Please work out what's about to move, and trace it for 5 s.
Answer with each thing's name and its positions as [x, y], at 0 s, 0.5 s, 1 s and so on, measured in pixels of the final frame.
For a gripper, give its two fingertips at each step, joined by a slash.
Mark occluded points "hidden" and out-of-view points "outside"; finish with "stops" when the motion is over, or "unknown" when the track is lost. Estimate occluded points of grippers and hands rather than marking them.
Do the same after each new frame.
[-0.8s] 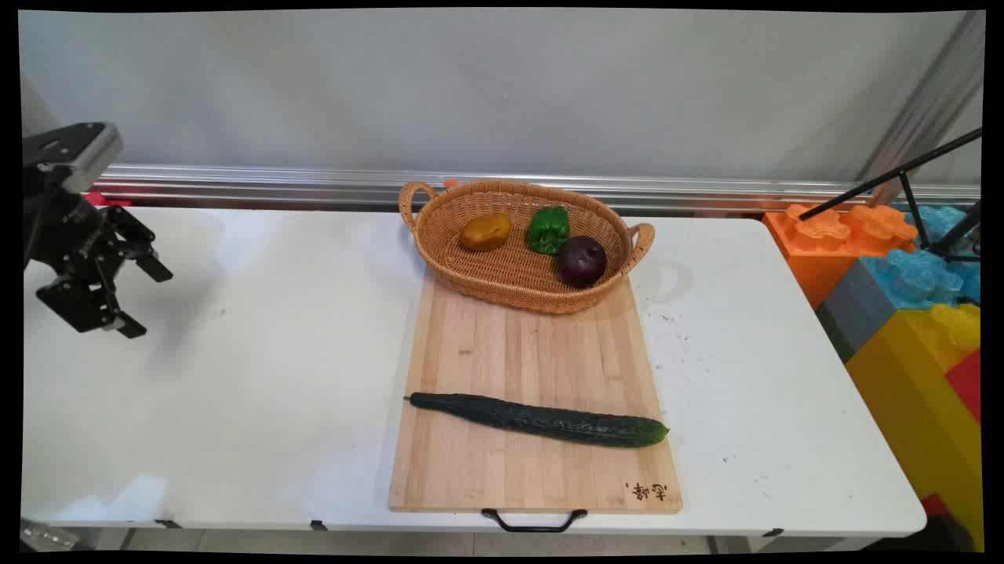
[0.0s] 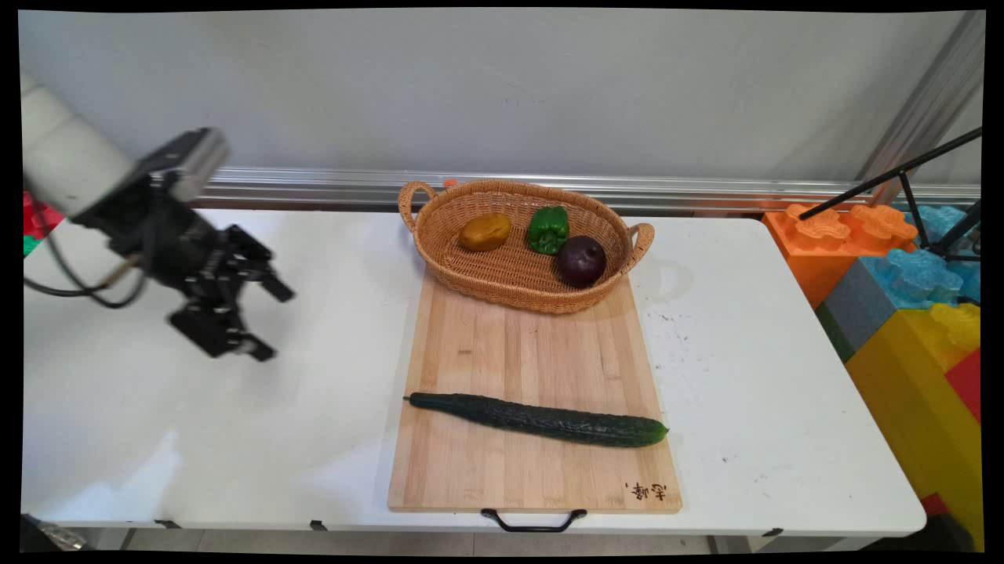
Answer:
long green cucumber: [538, 421] [538, 421] [538, 421] [538, 423] [538, 424] [536, 424] [534, 400] [551, 304] [561, 233] [549, 237] [540, 240]
black robot gripper: [270, 356]/[290, 298] [378, 379]/[395, 318] [452, 421]/[464, 359] [475, 427]/[485, 378] [499, 433]/[506, 398] [512, 436]/[517, 409] [509, 410]/[515, 385] [520, 313]/[526, 290] [527, 242]/[533, 220] [521, 247]/[527, 226] [518, 251]/[522, 230]

